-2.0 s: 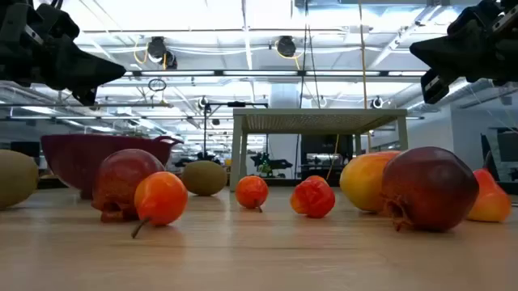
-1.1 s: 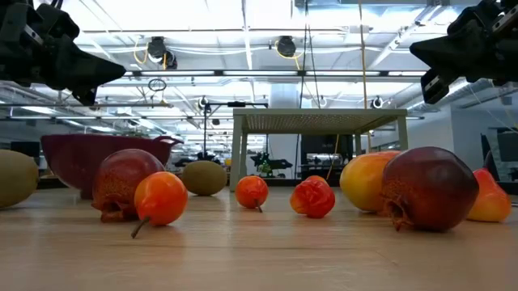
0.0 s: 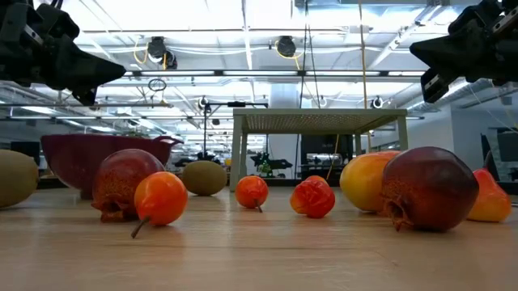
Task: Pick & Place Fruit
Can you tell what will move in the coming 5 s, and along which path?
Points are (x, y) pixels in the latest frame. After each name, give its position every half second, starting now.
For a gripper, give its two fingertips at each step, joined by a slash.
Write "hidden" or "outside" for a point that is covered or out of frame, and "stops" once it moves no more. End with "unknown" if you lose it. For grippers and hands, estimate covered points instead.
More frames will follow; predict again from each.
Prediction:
robot's left gripper: (125, 71)/(123, 69) (125, 71)/(123, 69) (126, 26)/(125, 24) (146, 3)/(146, 1) (158, 49)/(159, 46) (156, 49)/(156, 46) (158, 54)/(159, 51) (155, 52)/(155, 49) (157, 54)/(157, 51) (174, 54)/(175, 51) (179, 51)/(180, 48)

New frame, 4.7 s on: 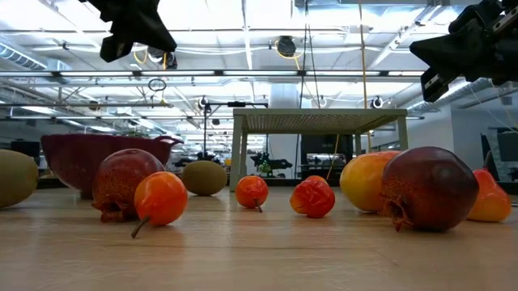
robot's left gripper: (177, 51)/(178, 48) (181, 46)/(183, 41) (173, 55)/(183, 39) (161, 76)/(180, 56) (162, 77)/(178, 44) (150, 79)/(172, 34) (126, 105)/(150, 76) (130, 105)/(152, 78) (70, 109)/(116, 84) (24, 101)/(97, 82) outside/(84, 121)

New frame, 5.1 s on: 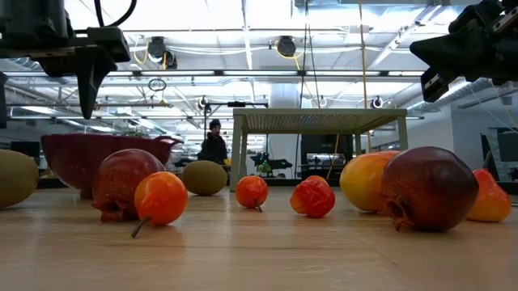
maroon colander: (107, 164) (107, 164) (107, 164) (107, 164) (110, 164) (117, 163) (130, 109) (188, 46) (244, 14) (270, 28) (278, 50)
robot's left gripper: (1, 130)/(85, 121) (6, 140)/(88, 131) (12, 166)/(85, 155) (36, 166)/(71, 161) (46, 171)/(67, 168) (55, 169)/(57, 169) (74, 129)/(75, 129) (158, 49)/(158, 49) (221, 26)/(221, 26) (249, 53)/(249, 53) (274, 75)/(274, 75)

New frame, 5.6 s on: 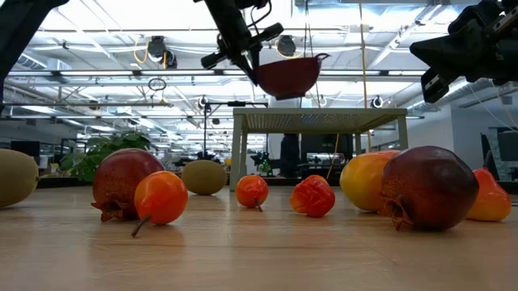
maroon colander: (287, 77) (285, 82) (282, 88) stops
robot's left gripper: (260, 85)/(260, 85) (252, 93)/(252, 93) (249, 100)/(249, 100) (249, 100)/(250, 100) (246, 101)/(252, 99) (240, 91)/(253, 86) (231, 42)/(244, 34) (201, 13)/(218, 4) (163, 29)/(182, 17) (114, 28)/(128, 13) (28, 17)/(35, 2)

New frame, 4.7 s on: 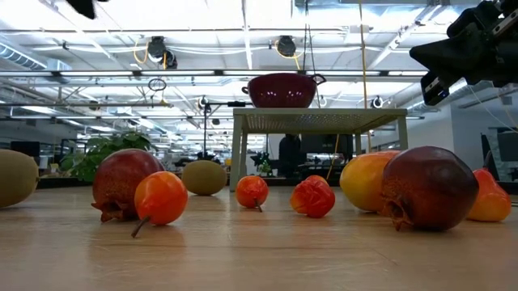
brown kiwi: (5, 178) (5, 178) (5, 178) (5, 178) (5, 178) (5, 178) (5, 178) (5, 178) (3, 178) (51, 122) (145, 40)
robot's left gripper: (91, 21)/(101, 5) (12, 14)/outside outside outside outside outside outside outside outside outside (163, 39)/(179, 22)

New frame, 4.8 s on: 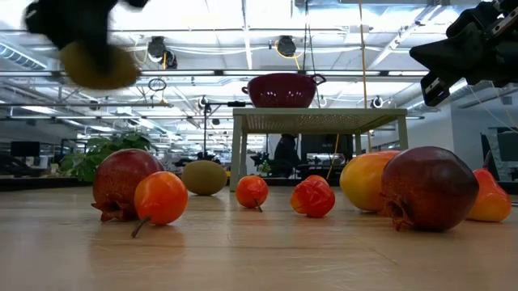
brown kiwi: (100, 65) (212, 2) (245, 0) (260, 5) (269, 22) (274, 48) (275, 61) (279, 67) (281, 71) stops
robot's left gripper: (96, 89)/(107, 78) (211, 17)/(228, 2) (245, 9)/outside (260, 15)/outside (265, 30)/(280, 16) (271, 62)/(287, 52) (272, 68)/(289, 60) (273, 77)/(289, 69) (277, 79)/(293, 71) (274, 84)/(291, 76) (276, 84)/(292, 76)

